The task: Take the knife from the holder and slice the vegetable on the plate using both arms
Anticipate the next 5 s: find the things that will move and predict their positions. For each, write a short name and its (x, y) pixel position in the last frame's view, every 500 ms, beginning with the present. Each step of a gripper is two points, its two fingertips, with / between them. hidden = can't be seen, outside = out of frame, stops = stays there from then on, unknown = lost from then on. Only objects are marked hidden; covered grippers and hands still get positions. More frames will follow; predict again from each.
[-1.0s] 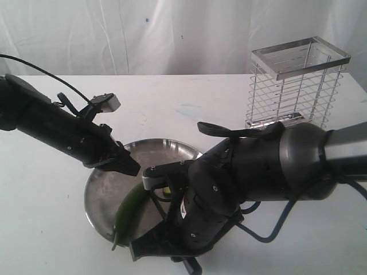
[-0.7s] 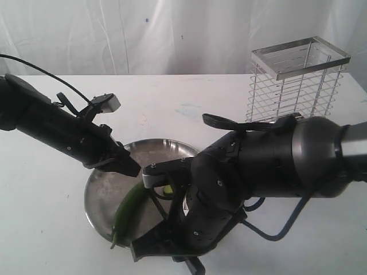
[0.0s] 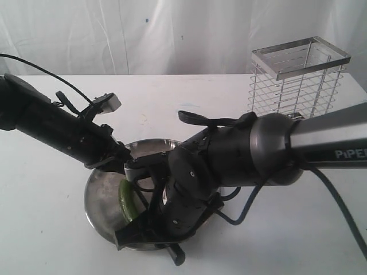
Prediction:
black knife: (154, 217) (156, 214) (159, 217) (171, 225) (177, 219) (182, 213) (184, 205) (180, 192) (179, 190) (180, 195) (180, 195)
green cucumber: (129, 205) (128, 207) (132, 210) (142, 221) (139, 218) (137, 214) (136, 212) stops
round steel plate: (152, 194) (151, 195) (154, 198) (163, 209) (162, 208) stops
robot's left gripper: (143, 174)/(144, 174) (143, 175)/(144, 175) (143, 186)/(144, 186) (149, 204)/(151, 204) (146, 201)/(147, 201) (137, 192)/(138, 193) (140, 169)/(142, 169) (140, 181)/(141, 182) (141, 173)/(143, 173) (121, 134)/(122, 135) (40, 137)/(42, 139)
robot's right gripper: (155, 245)/(164, 241) (158, 247)/(166, 241) (161, 249)/(169, 243) (175, 261)/(183, 255) (189, 259)/(197, 251) (198, 240)/(206, 232) (198, 238)/(205, 231) (189, 213)/(196, 208) (184, 220)/(192, 215) (159, 169)/(181, 160) (171, 133)/(171, 133)

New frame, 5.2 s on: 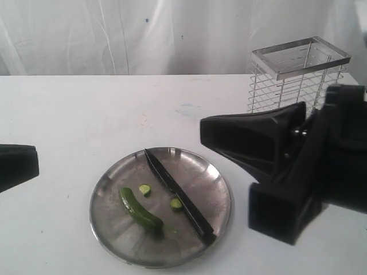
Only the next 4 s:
robot's left gripper: (34, 160)/(35, 162) (35, 164)/(36, 166) (35, 164)/(36, 167) (35, 164)/(36, 167) (35, 166)/(36, 169) outside outside outside outside
robot's right gripper: (204, 131)/(204, 131) (255, 114)/(255, 114) (365, 188)/(365, 188) (365, 219)/(365, 219) stops

